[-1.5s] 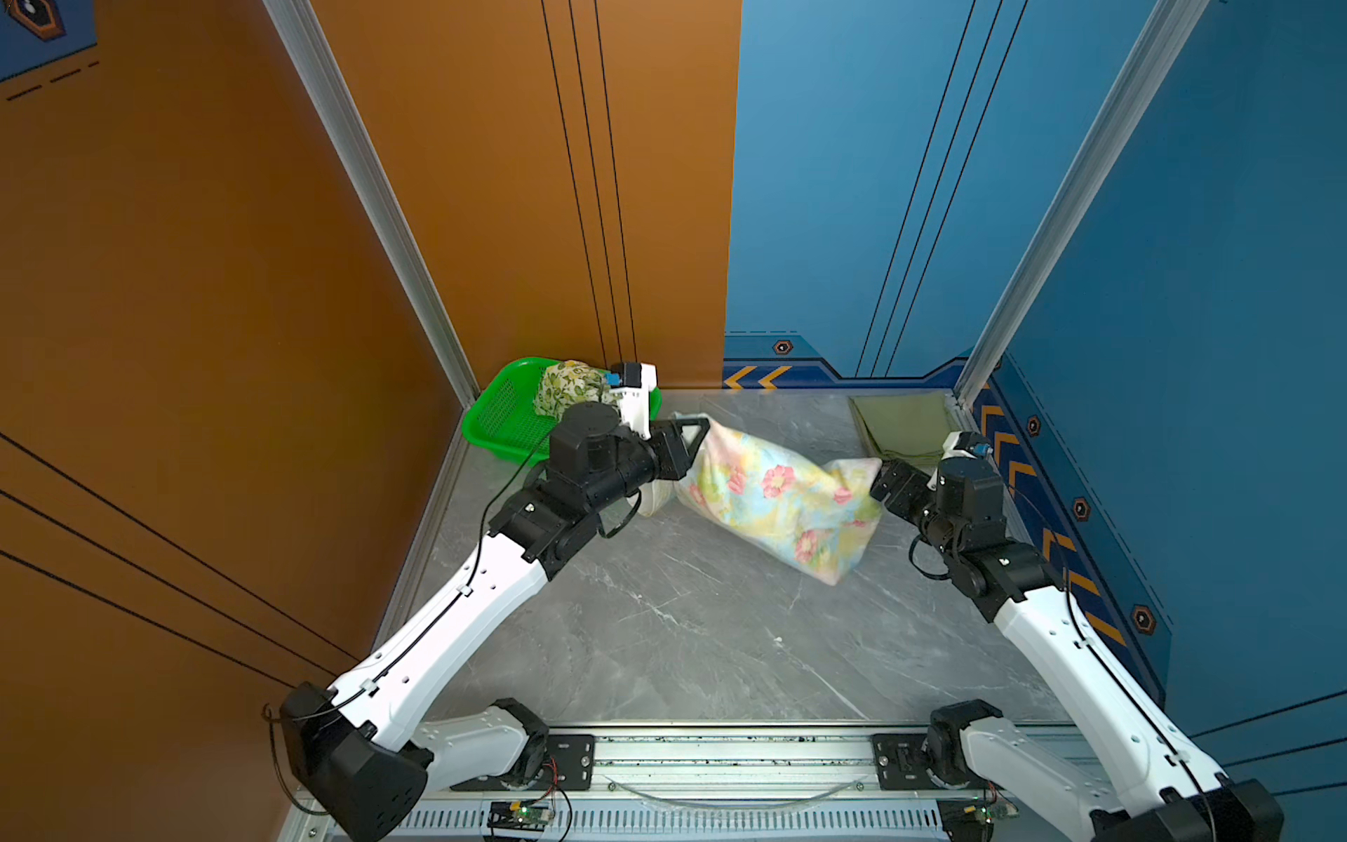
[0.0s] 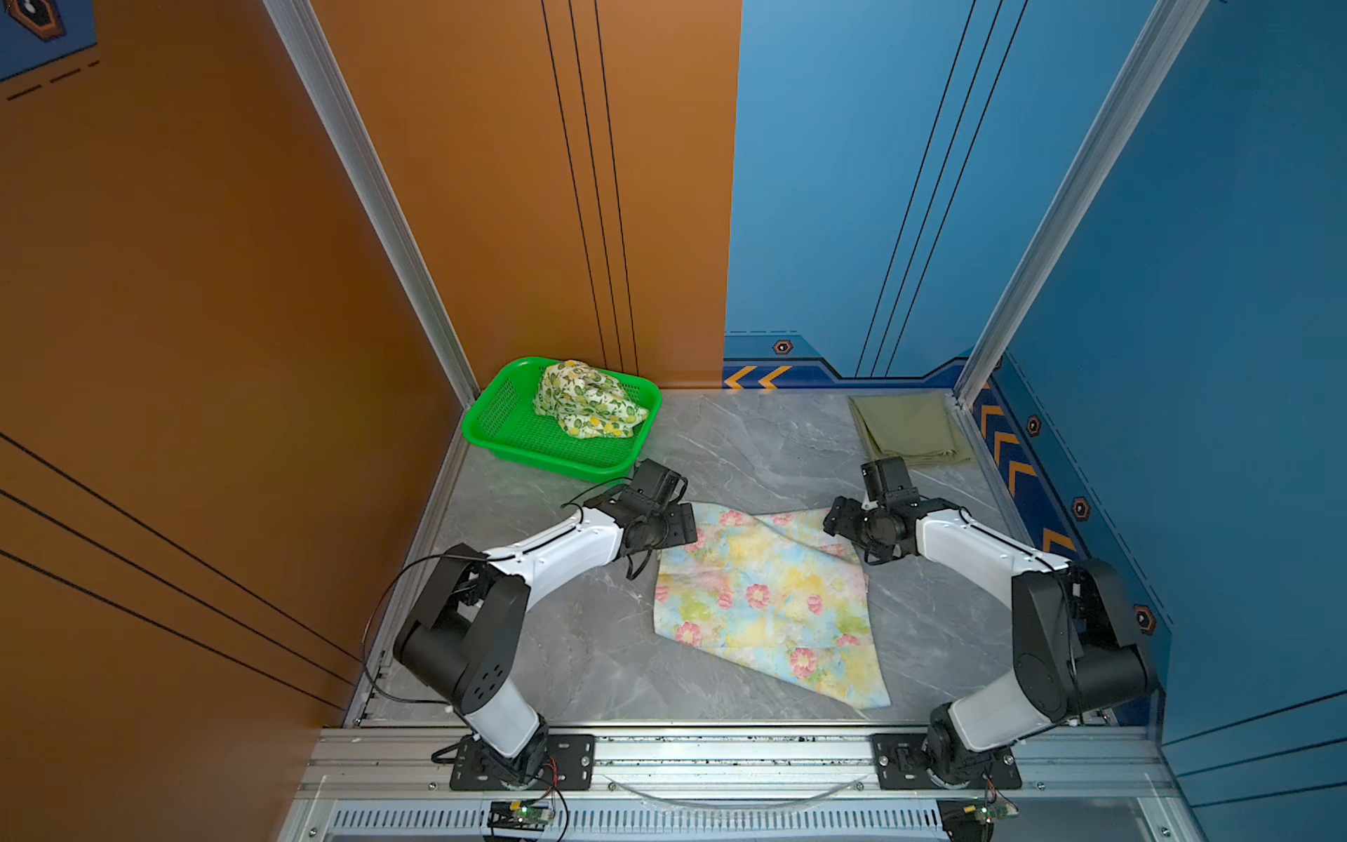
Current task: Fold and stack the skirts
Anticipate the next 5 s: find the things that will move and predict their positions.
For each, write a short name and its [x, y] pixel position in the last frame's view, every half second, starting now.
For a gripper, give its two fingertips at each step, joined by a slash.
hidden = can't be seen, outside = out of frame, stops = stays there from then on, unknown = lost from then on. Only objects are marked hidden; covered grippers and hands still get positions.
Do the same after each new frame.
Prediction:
pastel floral skirt: [772, 596] [772, 595] [772, 593] [770, 587] [767, 534] [770, 478] [777, 500] stops
robot's left gripper: [648, 536]/[691, 527] [683, 524]/[696, 521] [694, 507]/[695, 507] [694, 504]/[695, 504] [696, 465]/[697, 465] [683, 371]/[690, 370] [660, 585]/[707, 590] [672, 564]/[717, 564] [680, 540]/[711, 532] [716, 505]/[716, 505] [703, 498]/[718, 494]
robot's right gripper: [826, 522]/[860, 540] [830, 523]/[842, 529] [830, 515]/[849, 524] [834, 527]/[846, 533] [850, 461]/[850, 461] [892, 344]/[892, 344] [884, 514]/[926, 532] [864, 509]/[901, 529] [863, 472]/[890, 489] [857, 465]/[861, 468] [852, 459]/[867, 468]

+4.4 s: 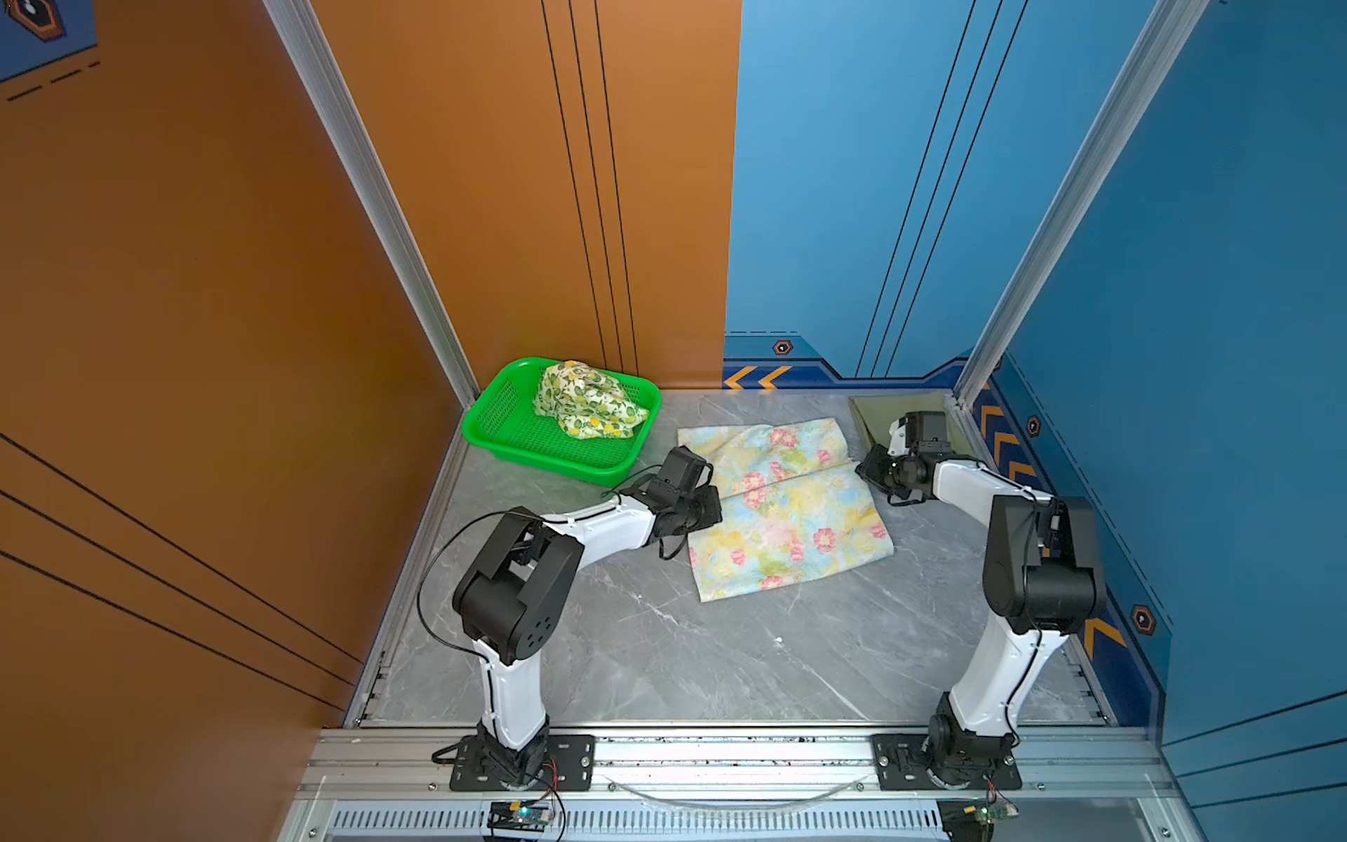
pastel floral skirt: [781, 507] [781, 507] [781, 507] [781, 507] [781, 505] [781, 509] [782, 530] [781, 548] stops
robot's left gripper: [716, 510]/[716, 510] [708, 496]/[716, 494] [690, 511]/[713, 505] [685, 527]/[710, 520] [710, 513]/[710, 513] [713, 487]/[713, 487] [686, 625]/[717, 627] [662, 609]/[701, 605] [709, 508]/[748, 505] [707, 511]/[744, 507] [686, 494]/[722, 486]
robot's right gripper: [857, 468]/[864, 473] [853, 459]/[865, 466] [849, 464]/[866, 474] [849, 463]/[866, 473] [855, 466]/[856, 467] [858, 448]/[858, 448] [888, 547]/[920, 569] [882, 568]/[918, 591] [887, 584]/[917, 606] [860, 495]/[892, 514] [831, 451]/[854, 465]

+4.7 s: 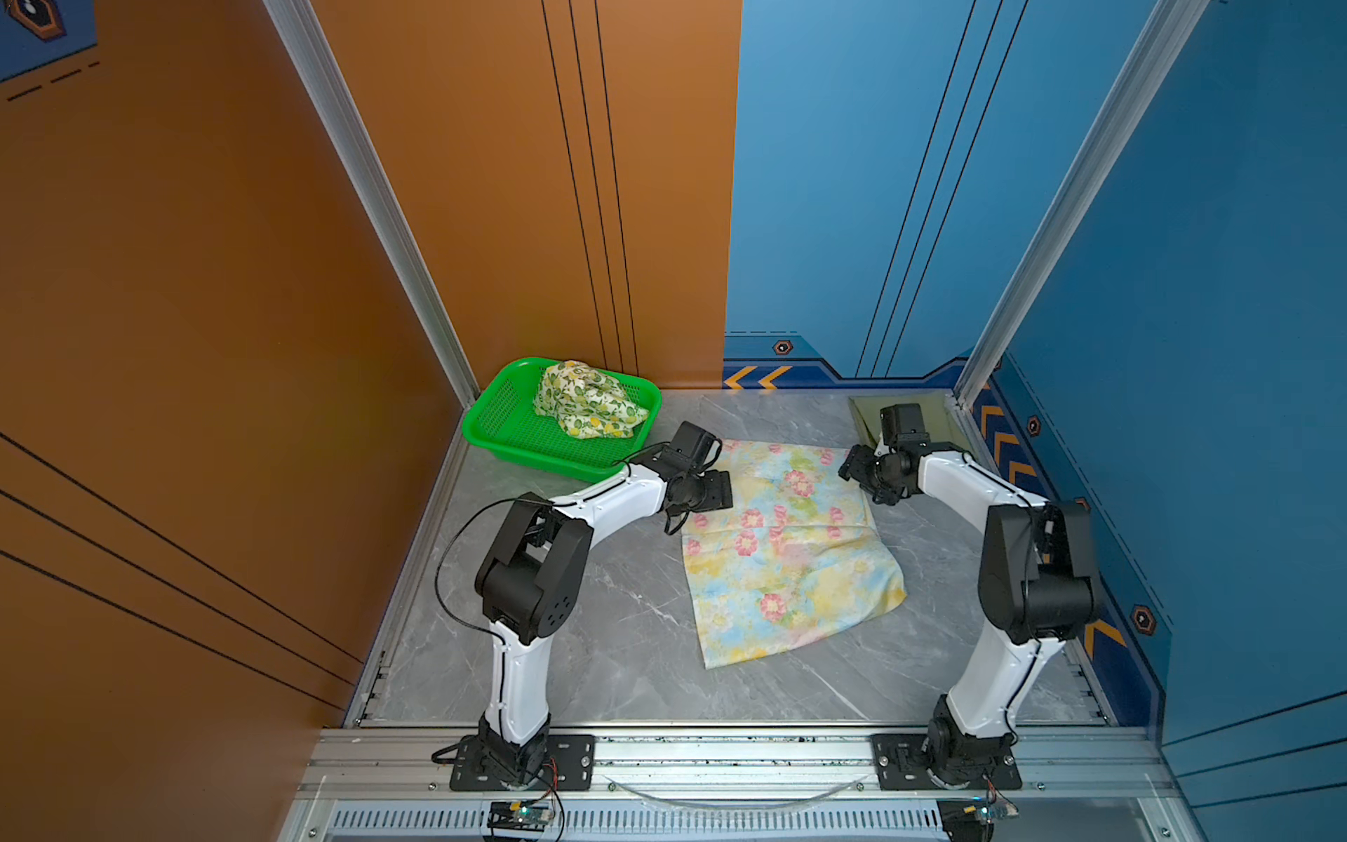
pastel floral skirt: [783, 549] [783, 549] [783, 549] [783, 549] [783, 549] [781, 536] [776, 528] [772, 524] [772, 523] [766, 524] [752, 531]
robot's left gripper: [695, 502]/[732, 496] [686, 495]/[723, 488] [681, 508]/[718, 501] [695, 515]/[733, 511] [695, 517]/[733, 513] [690, 515]/[729, 511] [691, 516]/[729, 511] [719, 521]/[757, 519] [719, 518]/[756, 516] [719, 538]/[761, 540] [664, 598]/[711, 599]
robot's right gripper: [842, 471]/[869, 487] [827, 447]/[849, 461] [778, 406]/[799, 417] [836, 423]/[863, 438] [830, 462]/[857, 476] [804, 438]/[829, 450] [809, 431]/[835, 445] [853, 504]/[884, 522] [882, 528]/[914, 548] [868, 504]/[901, 520] [842, 524]/[842, 525]

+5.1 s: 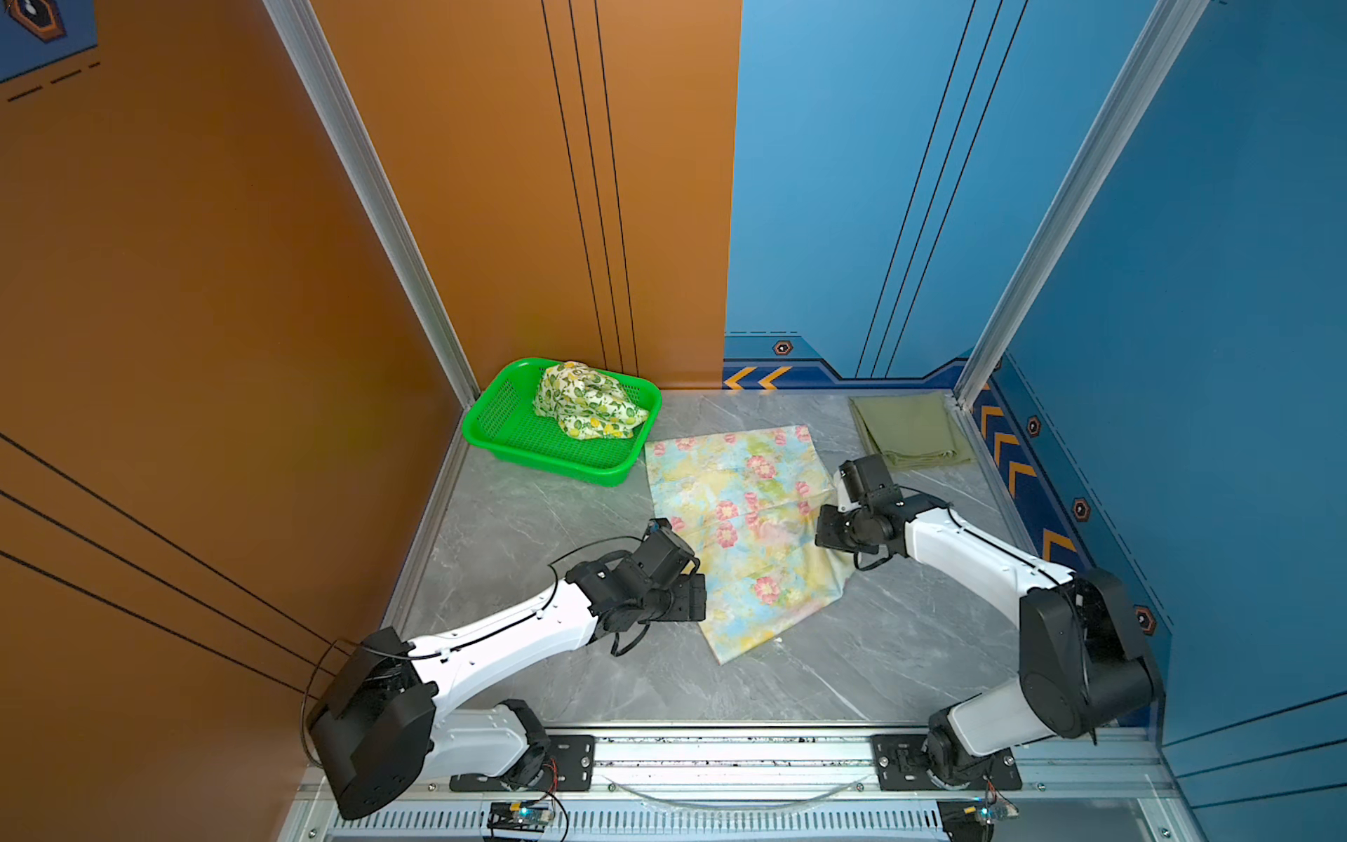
pastel floral skirt: [749, 533] [737, 537] [737, 537] [737, 537] [725, 535] [720, 541] [740, 524] [760, 498] [770, 451] [764, 461] [754, 530]
robot's left gripper: [657, 597]/[704, 596] [635, 619]/[678, 614] [645, 642]/[679, 637] [670, 638]/[670, 638] [633, 616]/[634, 616] [622, 629]/[622, 629] [633, 578]/[634, 578] [627, 443]/[627, 442] [638, 353]/[639, 352] [647, 573]/[672, 573] [622, 592]/[669, 588]
robot's right gripper: [823, 533]/[823, 533] [831, 543]/[864, 553] [837, 563]/[869, 574] [832, 562]/[845, 567] [833, 574]/[838, 576] [810, 588]/[832, 593] [809, 569]/[809, 569] [884, 406]/[884, 406] [886, 322]/[886, 322] [877, 520]/[905, 537] [858, 563]/[893, 584]

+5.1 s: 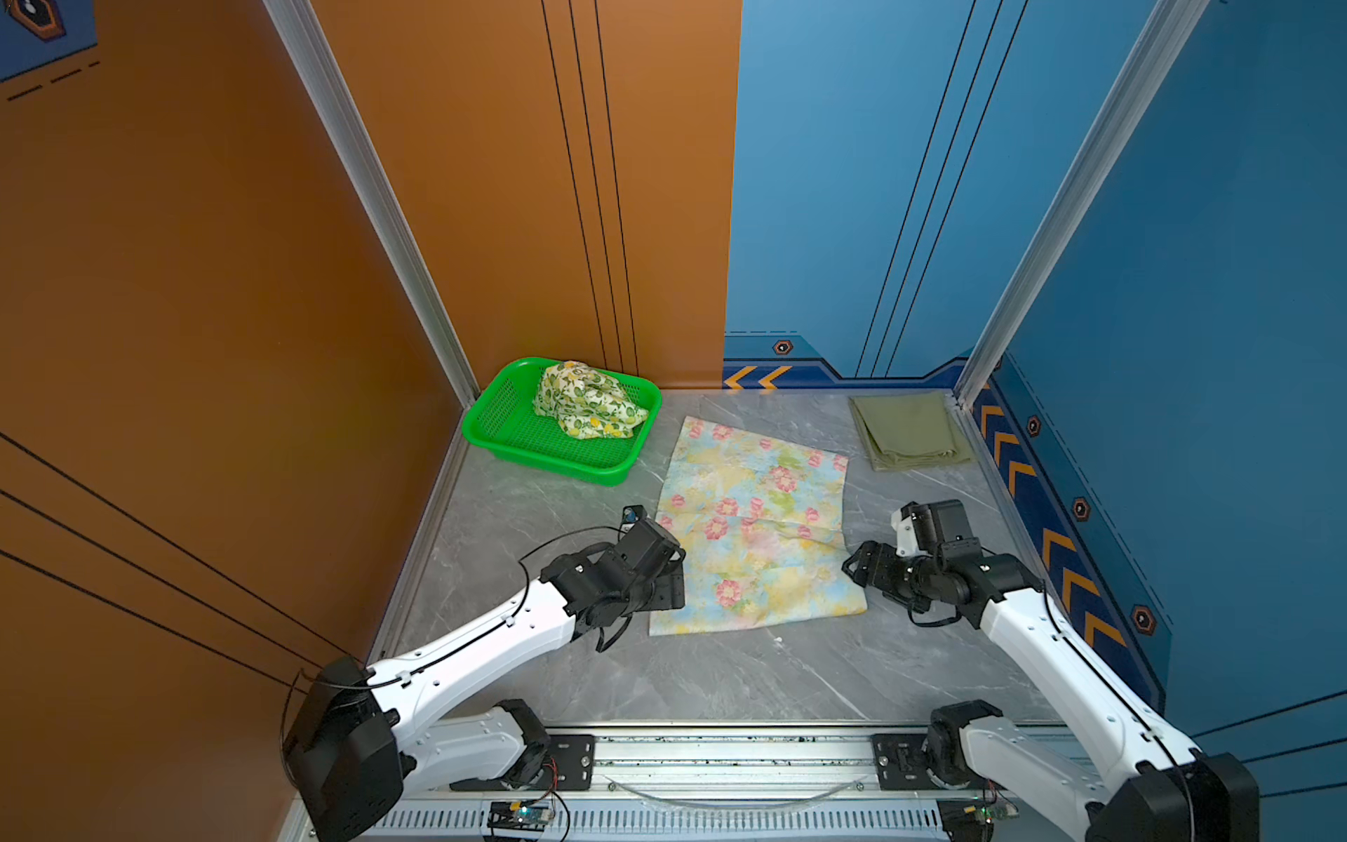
robot's left gripper: [632, 584]/[678, 581] [637, 573]/[682, 569] [646, 585]/[690, 584] [656, 616]/[703, 621] [618, 611]/[665, 607] [605, 611]/[652, 604] [606, 610]/[652, 603] [605, 608]/[652, 601] stops
robot's right gripper: [845, 567]/[879, 585] [805, 613]/[827, 617] [827, 542]/[861, 558] [814, 527]/[840, 541] [777, 533]/[801, 543] [798, 533]/[823, 541] [762, 610]/[781, 607] [801, 641]/[819, 640] [770, 592]/[785, 592] [785, 641]/[799, 640] [834, 509]/[860, 524]

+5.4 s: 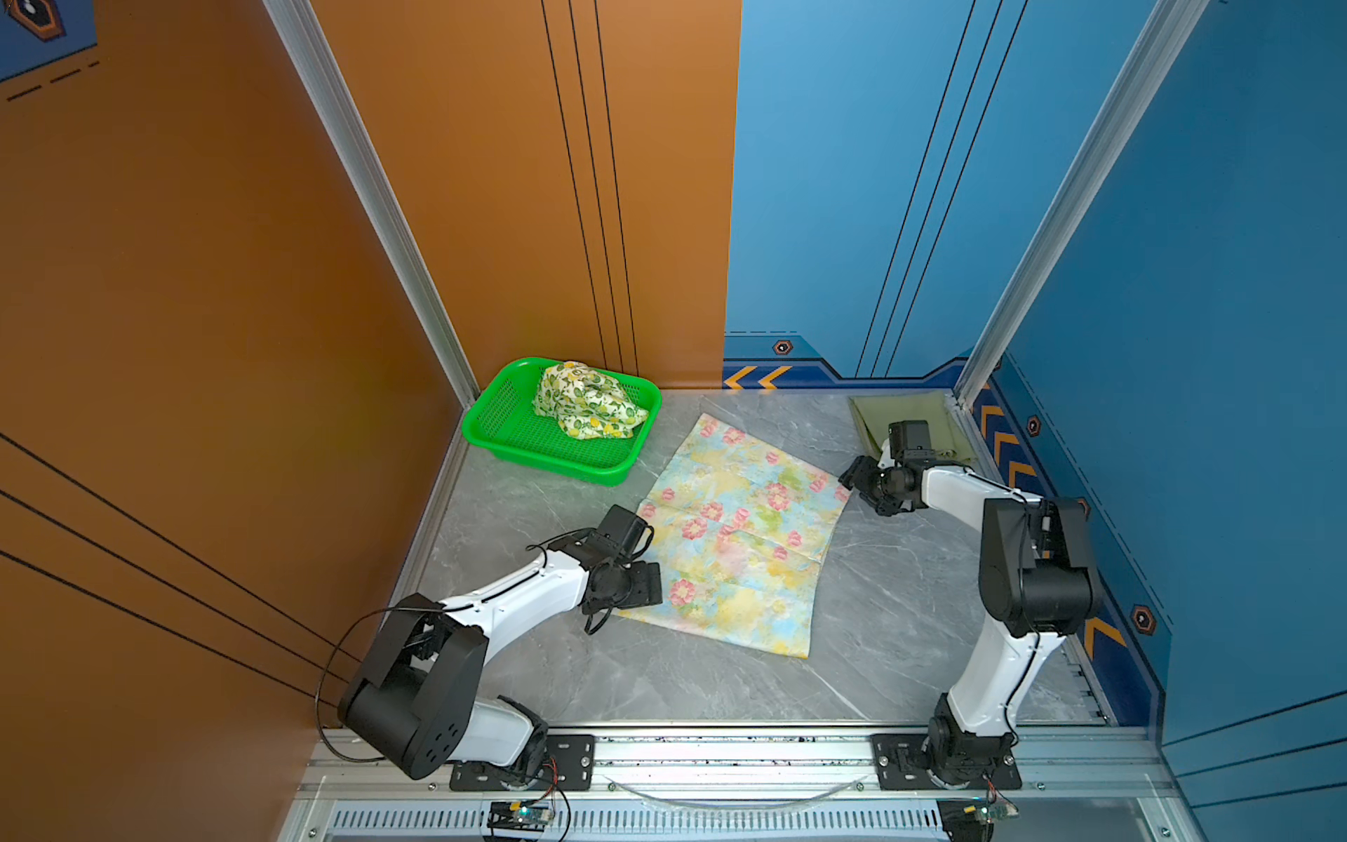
pastel floral skirt: [735, 539] [729, 537] [724, 556] [720, 590] [717, 611] stops
robot's left gripper: [612, 599]/[657, 592] [610, 598]/[656, 590] [608, 586]/[653, 577] [614, 572]/[657, 565] [608, 585]/[651, 576] [596, 586]/[633, 571] [596, 615]/[619, 602] [608, 608]/[624, 598] [618, 588]/[628, 582] stops
robot's right gripper: [840, 479]/[864, 496] [838, 471]/[838, 471] [815, 464]/[816, 464] [758, 615]/[758, 615] [752, 591]/[786, 573] [679, 578]/[703, 564] [675, 563]/[691, 552] [689, 547]/[689, 547] [690, 533]/[690, 533] [666, 578]/[667, 578] [640, 602]/[669, 591]

